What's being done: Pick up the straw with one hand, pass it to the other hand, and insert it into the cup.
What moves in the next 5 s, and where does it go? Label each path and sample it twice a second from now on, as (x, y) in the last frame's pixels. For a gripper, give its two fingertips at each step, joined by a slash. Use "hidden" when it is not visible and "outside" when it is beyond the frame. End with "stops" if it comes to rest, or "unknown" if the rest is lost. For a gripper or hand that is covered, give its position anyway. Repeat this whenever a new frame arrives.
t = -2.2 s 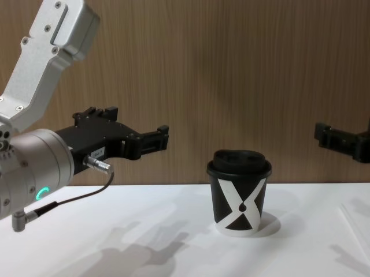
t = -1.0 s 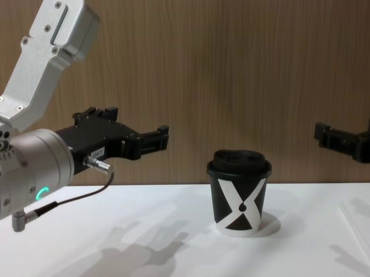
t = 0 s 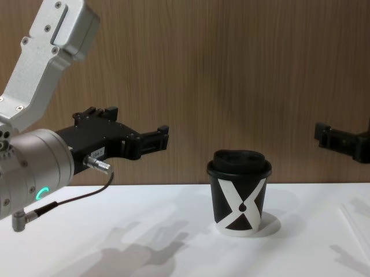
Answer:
right gripper: (319, 130)/(369, 117) (319, 140)/(369, 127) (320, 151)/(369, 139) (324, 169)/(369, 159) (332, 193)/(369, 184) (336, 208)/(369, 201) (337, 215)/(369, 209) (340, 224)/(369, 218) (344, 233)/(369, 227) (346, 240)/(369, 234) (347, 244)/(369, 239)

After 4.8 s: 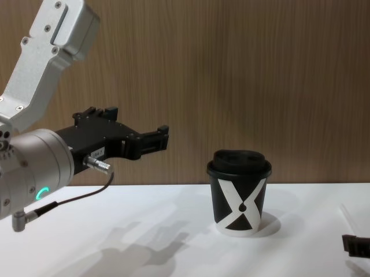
white straw: (358, 235) (358, 235) (358, 235) (358, 235) (358, 235) (358, 235) (346, 236) (339, 234) (347, 204) (348, 151) (344, 92)
right gripper: (346, 242)/(369, 237) (347, 247)/(369, 242) (345, 252)/(369, 248) (345, 256)/(369, 251) (346, 259)/(369, 255) (354, 260)/(369, 256) (365, 259)/(369, 256) outside outside outside outside

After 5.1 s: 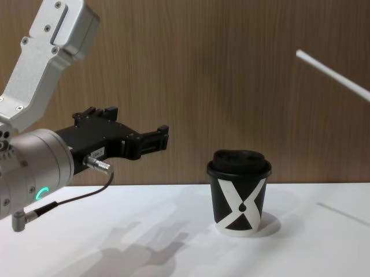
white straw: (343, 81) (334, 39) (336, 11) (340, 3) stops
left gripper: (114, 113)/(164, 132) (114, 113)/(164, 132) (114, 113)/(164, 132) (116, 111)/(166, 129) (119, 108)/(169, 124) (122, 105)/(172, 120) (133, 78)/(185, 86) (150, 36)/(204, 32) outside outside outside

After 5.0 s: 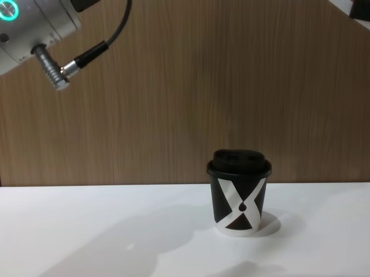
white straw: (342, 3) (342, 3) (343, 3) (343, 3) (349, 2) (329, 6) (274, 17) (246, 37) (232, 54) (231, 65) (233, 70)
left gripper: outside outside outside outside outside outside outside outside (221, 0)/(227, 0) (225, 4)/(231, 5) (230, 11)/(235, 12)
right gripper: (357, 10)/(363, 7) (357, 10)/(363, 7) (357, 10)/(363, 7) (356, 10)/(364, 6) (350, 16)/(369, 3) (344, 25)/(369, 3) (343, 33)/(369, 9) stops

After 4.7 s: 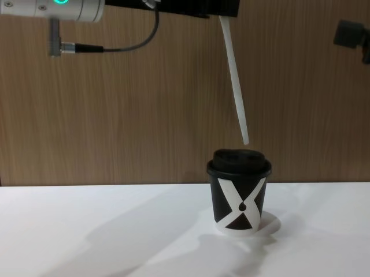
white straw: (232, 68) (233, 71) (236, 74) (237, 76) (240, 81) (245, 93) (248, 117) (252, 142) (259, 156) stops
left gripper: (228, 7)/(234, 8) (230, 14)/(236, 15) (234, 20)/(239, 21) (235, 25)/(241, 26) (239, 32)/(245, 34) (244, 46)/(249, 47) (245, 63)/(254, 65) (245, 79)/(260, 82) (242, 78)/(269, 88) (232, 73)/(272, 89) (221, 45)/(264, 64)
right gripper: (343, 33)/(369, 9) (343, 33)/(369, 9) (343, 33)/(369, 9) (343, 33)/(369, 9) (343, 33)/(369, 9) (343, 33)/(369, 9) (343, 33)/(369, 9) (343, 33)/(369, 9) (342, 28)/(369, 7) (336, 3)/(369, 0) outside

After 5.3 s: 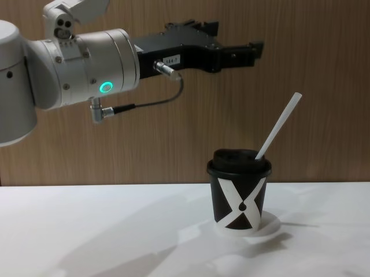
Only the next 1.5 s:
left gripper: (214, 29)/(259, 50) (203, 19)/(251, 34) (197, 17)/(245, 28) (196, 21)/(245, 30)

